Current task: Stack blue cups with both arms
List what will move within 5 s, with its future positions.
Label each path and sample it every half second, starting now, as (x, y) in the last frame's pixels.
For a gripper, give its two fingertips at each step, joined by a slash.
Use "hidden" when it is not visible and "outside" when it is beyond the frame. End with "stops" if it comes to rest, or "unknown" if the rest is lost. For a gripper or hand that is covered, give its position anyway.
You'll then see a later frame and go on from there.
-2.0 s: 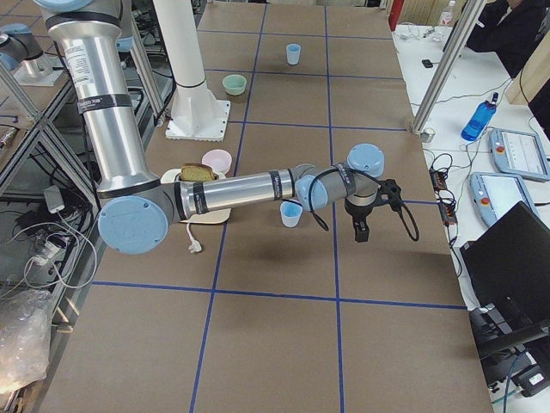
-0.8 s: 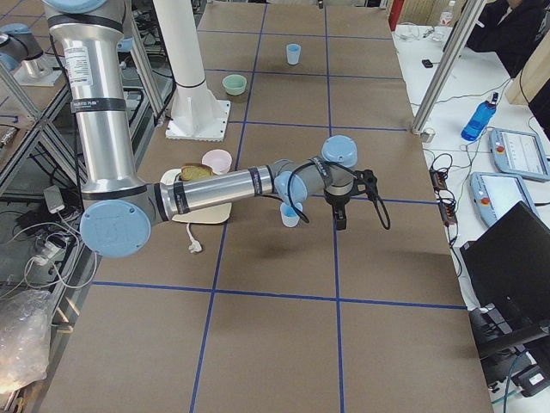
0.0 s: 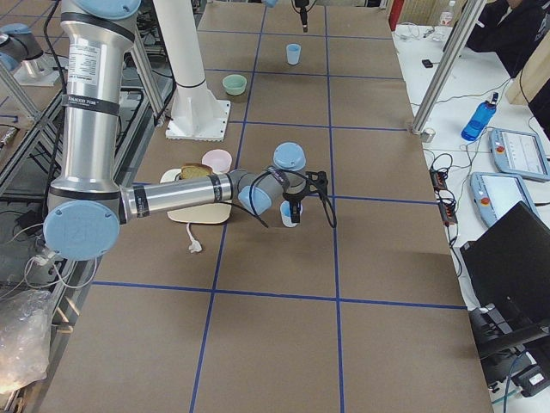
robot's left gripper: (304, 26)/(304, 31) (298, 34)/(298, 40) (296, 38)/(296, 44) (294, 39)/(293, 46) (292, 42)/(291, 48) (292, 43)/(291, 50) (292, 47)/(291, 50) (291, 50)/(291, 50) (289, 50)/(289, 50) (294, 49)/(294, 49) (297, 51)/(297, 52)
robot's right gripper: (296, 196)/(297, 219) (289, 198)/(290, 221) (289, 198)/(290, 221) (289, 198)/(290, 221) (290, 198)/(290, 221) (290, 198)/(291, 221) (291, 199)/(292, 222) (292, 201)/(293, 224) (291, 206)/(291, 228) stops

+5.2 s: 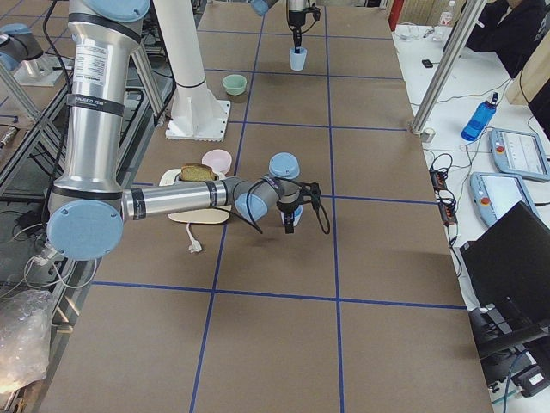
light blue cup: (291, 213) (294, 209) (297, 204) (315, 177) (331, 153) (340, 139) (341, 137) (341, 137) (341, 132) (340, 124) (338, 116)
light blue cup: (297, 59) (295, 63) (292, 68) (290, 85) (289, 99) (291, 106) (292, 112) stops
robot's left gripper: (296, 54)/(296, 54) (293, 57)/(293, 57) (289, 63)/(289, 63) (285, 80)/(286, 80) (288, 95)/(288, 95) (293, 105)/(293, 106) (293, 107)/(293, 108) (292, 109)/(292, 109) (291, 109)/(292, 111) (290, 100)/(292, 108) (300, 70)/(300, 79)
robot's right gripper: (289, 209)/(290, 231) (290, 214)/(290, 225) (297, 210)/(297, 210) (314, 185)/(314, 186) (332, 154)/(332, 155) (340, 142)/(340, 142) (341, 140)/(341, 141) (341, 140)/(341, 140) (341, 140)/(341, 140) (341, 137)/(341, 137) (337, 119)/(337, 119)

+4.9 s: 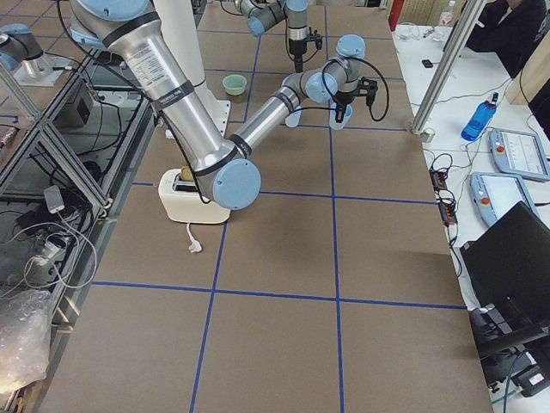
light blue cup: (339, 117) (329, 108) (319, 100) (309, 91) (307, 93) (301, 96) (296, 99) (294, 100) (293, 104) (293, 109) (293, 112)
robot's left gripper: (297, 75)/(298, 84) (316, 45)/(315, 52) (325, 23)/(323, 31) (333, 18)/(330, 25) (329, 13)/(326, 18) (322, 9)/(319, 15) stops
robot's right gripper: (339, 122)/(339, 122) (326, 104)/(326, 104) (314, 93)/(314, 94) (306, 94)/(306, 94) (304, 96)/(304, 97) (299, 101)/(299, 101) (292, 102)/(292, 102) (291, 104)/(291, 104) (290, 105)/(290, 106) stops

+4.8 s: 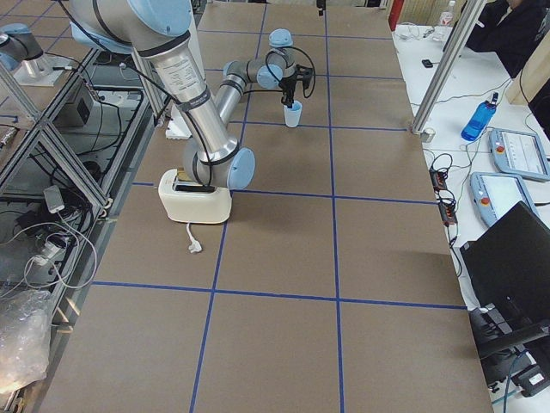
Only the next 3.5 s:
robot's left gripper: (321, 10)/(319, 15) (321, 9)/(319, 15) (323, 6)/(320, 12) (325, 1)/(321, 7) outside/(322, 2) outside outside outside
robot's right gripper: (291, 104)/(290, 107) (297, 95)/(293, 109) (327, 107)/(326, 124) (358, 148)/(362, 168) (361, 193)/(368, 217) (355, 217)/(363, 243) (357, 216)/(365, 242) (359, 216)/(368, 242)

